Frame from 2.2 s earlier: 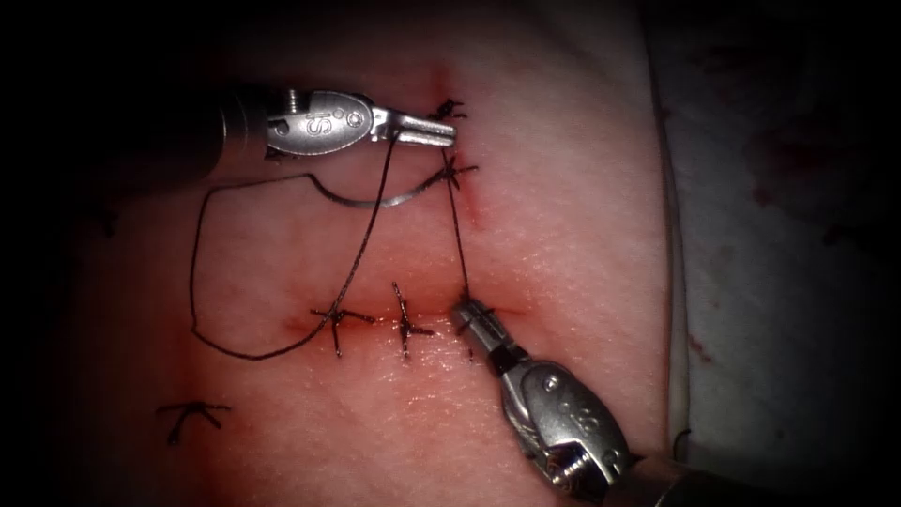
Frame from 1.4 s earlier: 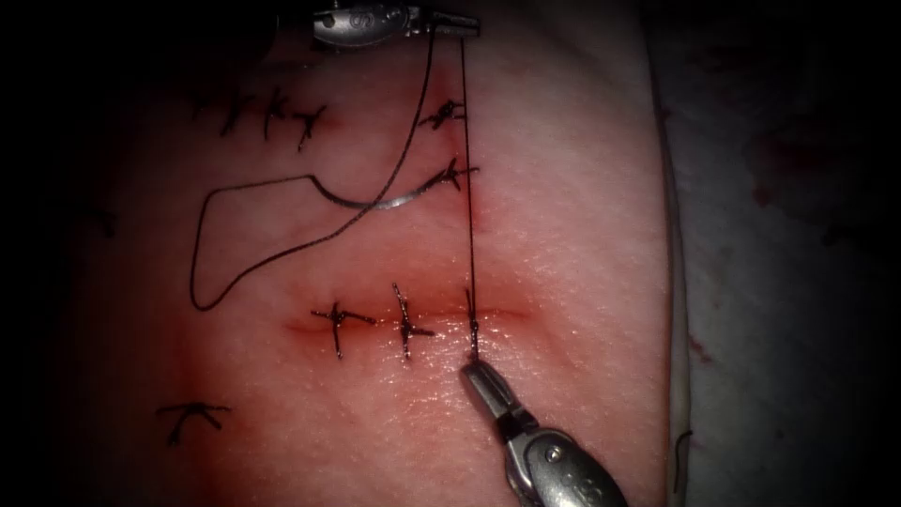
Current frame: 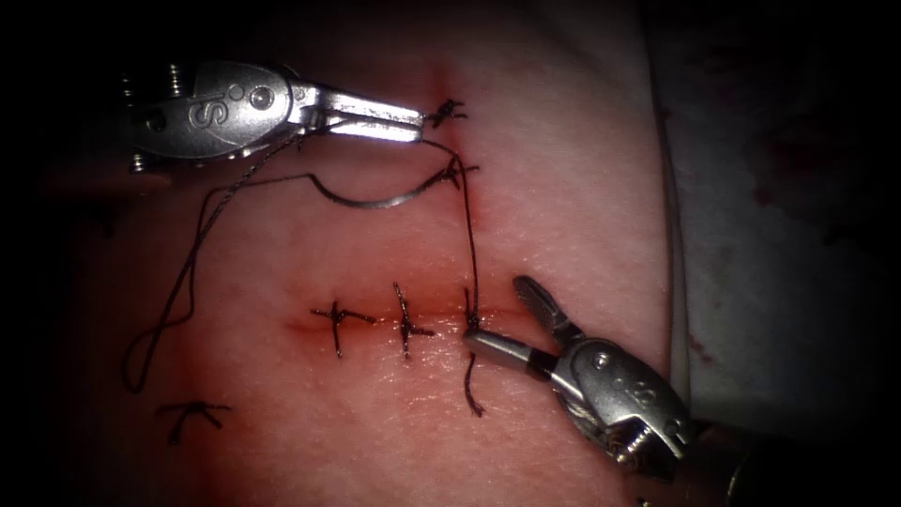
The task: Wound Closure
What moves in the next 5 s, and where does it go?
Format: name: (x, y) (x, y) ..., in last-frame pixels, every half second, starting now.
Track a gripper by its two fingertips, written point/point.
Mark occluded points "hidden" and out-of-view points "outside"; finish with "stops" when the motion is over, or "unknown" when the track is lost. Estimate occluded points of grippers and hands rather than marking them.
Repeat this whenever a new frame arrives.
black suture thread: (289, 253) (284, 256) (280, 258) (277, 266) (254, 291) (204, 335) (249, 348) (294, 361) (300, 368) (297, 374) (296, 375)
left gripper: (422, 117)/(420, 135) (424, 134)/(421, 155) (427, 145)/(423, 167) (424, 163)/(420, 186) (343, 245)/(343, 264) (163, 407)/(173, 413) (266, 378)/(253, 442) (368, 348)/(332, 472) (387, 344)/(350, 478) (385, 347)/(353, 478) (407, 342)/(380, 454)
right gripper: (469, 337)/(518, 279) (431, 326)/(479, 267) (399, 314)/(449, 257) (395, 283)/(428, 245) (480, 272)/(501, 246) (674, 331)/(719, 265) (623, 362)/(673, 297) (572, 394)/(626, 329) outside outside outside

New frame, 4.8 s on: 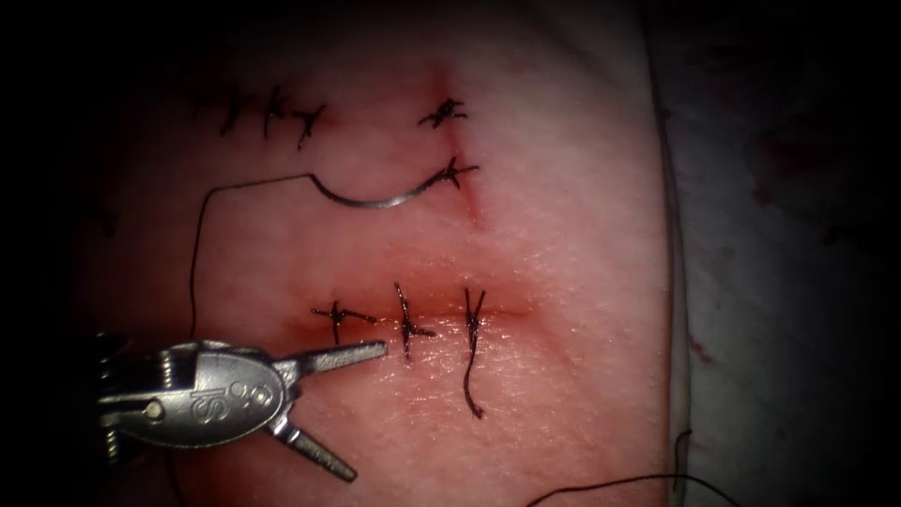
short black thread tail: (470, 389) (470, 389) (470, 389) (464, 390) (447, 371) (443, 351) (461, 371) (466, 377) (462, 388) (441, 426) (409, 449)
left gripper: (384, 348)/(355, 479) (430, 344)/(406, 441) (468, 359)/(448, 432) (480, 384)/(470, 421) (475, 383)/(474, 395) (474, 358)/(470, 371) (483, 373)/(478, 386) (483, 380)/(478, 393) (480, 395)/(474, 408) (461, 428)/(455, 444) (415, 430)/(401, 486)
right gripper: outside outside (732, 277)/(779, 213) (667, 298)/(713, 229) (579, 351)/(617, 272) (486, 422)/(494, 342) (454, 390)/(450, 316) (425, 365)/(417, 293) (399, 346)/(400, 312) (487, 361)/(501, 313) (636, 372)/(665, 293)

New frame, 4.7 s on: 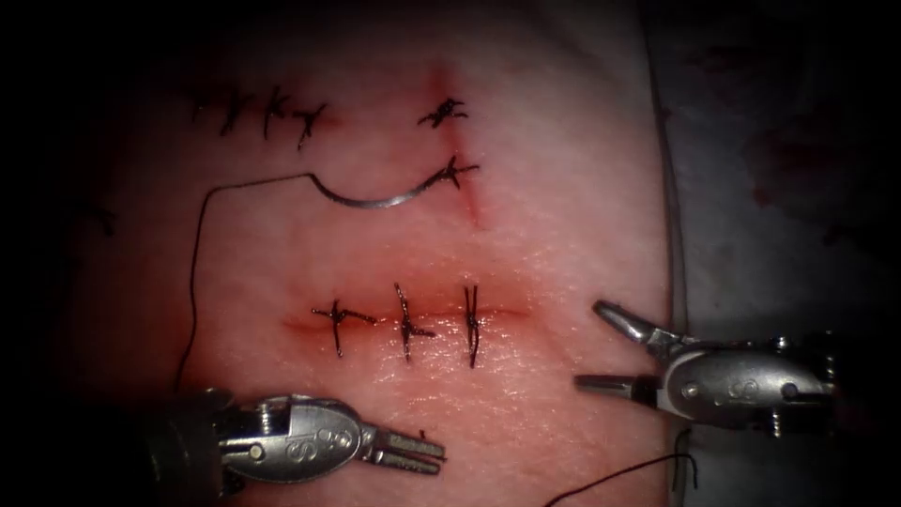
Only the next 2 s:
short black thread tail: (424, 453) (397, 445) (405, 441) (413, 436) (418, 434)
left gripper: (445, 451)/(439, 469) (389, 411)/(367, 501) (323, 331)/(309, 433) (258, 251)/(252, 365) (218, 203)/(217, 324)
right gripper: (574, 382)/(595, 304) (690, 363)/(726, 283) (665, 354)/(698, 265) (641, 344)/(669, 247) (626, 338)/(652, 237)

